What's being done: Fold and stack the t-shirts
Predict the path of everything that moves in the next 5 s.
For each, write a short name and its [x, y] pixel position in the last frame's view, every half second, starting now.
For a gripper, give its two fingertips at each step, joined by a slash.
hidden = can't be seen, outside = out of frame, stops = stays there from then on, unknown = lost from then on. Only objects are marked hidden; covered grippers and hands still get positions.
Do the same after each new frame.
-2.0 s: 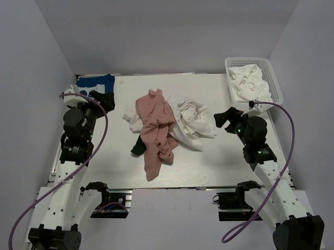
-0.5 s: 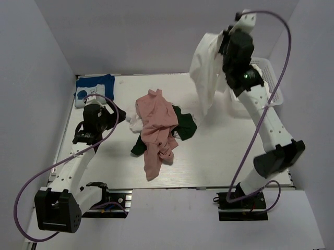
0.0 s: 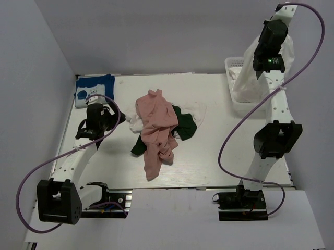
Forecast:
white t-shirt: [261, 71] [253, 85] [253, 85] [253, 85] [253, 85] [253, 85] hidden hidden hidden hidden hidden
pink t-shirt: [156, 131] [156, 131] [156, 131] [158, 128] [177, 98] [239, 59] [255, 79] [254, 84] stops
robot's left gripper: [110, 123]/[124, 115] [110, 123]/[125, 115] [110, 119]/[124, 111] [109, 120]/[124, 113] [109, 121]/[123, 113] [114, 123]/[128, 116] [117, 123]/[130, 116] [118, 123]/[132, 117] [119, 127]/[132, 121] [128, 151]/[141, 145] [138, 137]/[138, 137]
robot's right gripper: [273, 29]/[274, 30] [238, 81]/[254, 83] [178, 91]/[194, 85] [157, 130]/[159, 129] [176, 82]/[176, 82] [261, 5]/[261, 5] [256, 54]/[256, 54] [235, 70]/[251, 74] [192, 98]/[208, 95] [181, 134]/[196, 130] [184, 131]/[184, 131]

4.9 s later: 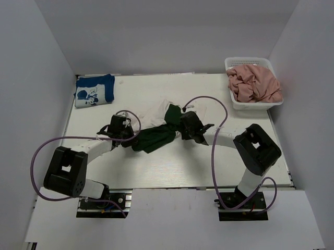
white t-shirt with green sleeves: [165, 123] [172, 109] [175, 104] [164, 133] [165, 141] [165, 141] [167, 139] [178, 115] [169, 104] [158, 126] [171, 147]
robot's left gripper: [138, 142]/[138, 142] [128, 91]/[128, 91] [87, 60]/[87, 60] [115, 83]/[115, 83] [115, 117]/[130, 109] [123, 129]/[138, 123] [135, 127]/[135, 127] [95, 74]/[95, 74] [48, 73]/[48, 73] [23, 34]/[23, 34] [110, 85]/[115, 83]
robot's right gripper: [182, 134]/[186, 133] [197, 103]/[197, 103] [219, 74]/[219, 74] [187, 97]/[187, 97] [181, 117]/[197, 115] [193, 134]/[209, 133] [198, 133]/[198, 133] [227, 91]/[227, 91] [251, 74]/[251, 74] [244, 56]/[244, 56] [180, 100]/[195, 97]

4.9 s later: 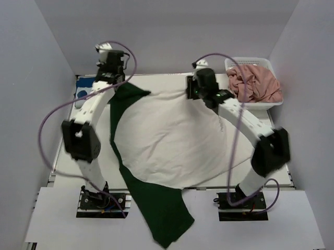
white t-shirt with green sleeves: [171, 147] [171, 148] [172, 148] [170, 133] [169, 122] [169, 122] [169, 122] [169, 122] [169, 122] [169, 121] [170, 119]
robot's left gripper: [107, 73]/[108, 73] [112, 107]/[127, 101] [117, 129]/[132, 123] [124, 107]/[137, 102] [128, 90]/[141, 85] [130, 122]/[144, 115] [133, 183]/[147, 176] [131, 193]/[143, 187] [135, 191]/[135, 191] [148, 175]/[148, 175] [152, 165]/[152, 165]
robot's right gripper: [186, 91]/[194, 90] [190, 116]/[205, 116] [200, 123]/[215, 126] [198, 121]/[212, 124] [194, 104]/[208, 107] [199, 110]/[213, 114] [201, 117]/[215, 121] [205, 118]/[218, 123] [216, 132]/[231, 139] [226, 143]/[238, 151] [223, 142]/[233, 149]

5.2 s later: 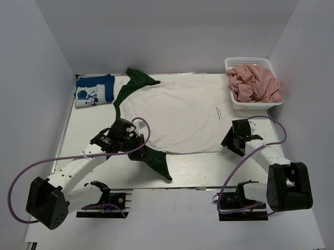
white t-shirt with green sleeves: [170, 118] [170, 118] [170, 116] [171, 111] [172, 106] [171, 104] [171, 104] [171, 113] [170, 129] [170, 142] [170, 142]
robot's left gripper: [153, 160]/[153, 160] [153, 158]/[153, 158] [155, 145]/[155, 145] [152, 110]/[152, 110] [137, 97]/[137, 97] [132, 91]/[139, 90] [124, 92]/[138, 88] [131, 117]/[143, 112] [129, 145]/[141, 137] [116, 132]/[129, 123] [115, 138]/[128, 128]
robot's right gripper: [225, 145]/[236, 151] [230, 147]/[234, 149] [227, 142]/[227, 142] [225, 125]/[225, 125] [223, 108]/[223, 108] [218, 102]/[220, 102] [204, 102]/[218, 105] [201, 114]/[214, 118] [204, 140]/[218, 145] [169, 133]/[183, 131] [136, 131]/[148, 126]

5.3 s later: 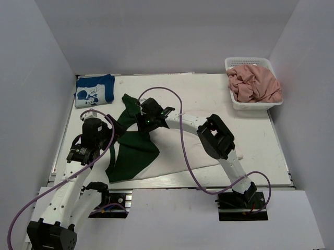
robot's left gripper: [113, 138]/[126, 128] [113, 139]/[125, 128] [114, 140]/[127, 129] [114, 122]/[127, 111] [118, 110]/[129, 103] [122, 103]/[127, 100] [125, 98]/[125, 98] [125, 97]/[125, 97] [127, 114]/[127, 114] [124, 112]/[124, 112] [125, 119]/[125, 119]
robot's right gripper: [139, 133]/[146, 130] [145, 131]/[145, 131] [154, 127]/[155, 127] [155, 116]/[170, 113] [187, 107]/[203, 107] [199, 105]/[215, 108] [207, 102]/[222, 105] [212, 101]/[225, 104] [213, 103]/[224, 106] [218, 110]/[224, 111] [221, 112]/[221, 112]

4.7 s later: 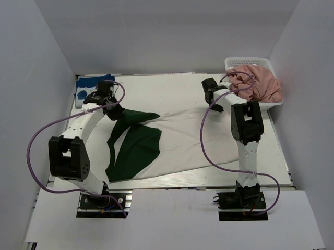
white t-shirt with green sleeves: [170, 143] [170, 145] [170, 147] [171, 149] [170, 152] [170, 152] [171, 152] [172, 151] stops
robot's left gripper: [124, 116]/[124, 116] [125, 127]/[125, 127] [124, 135]/[124, 135] [123, 149]/[123, 149] [120, 178]/[135, 168] [125, 148]/[139, 139] [130, 151]/[142, 141] [130, 151]/[142, 141] [130, 152]/[142, 141] [130, 151]/[142, 140] [132, 145]/[144, 134]
robot's right gripper: [220, 111]/[222, 112] [223, 114]/[223, 114] [225, 112]/[225, 112] [225, 111]/[225, 111] [223, 126]/[237, 130] [222, 119]/[237, 124] [228, 127]/[232, 129] [232, 122]/[232, 122] [235, 120]/[243, 124] [229, 121]/[244, 128] [207, 130]/[220, 135]

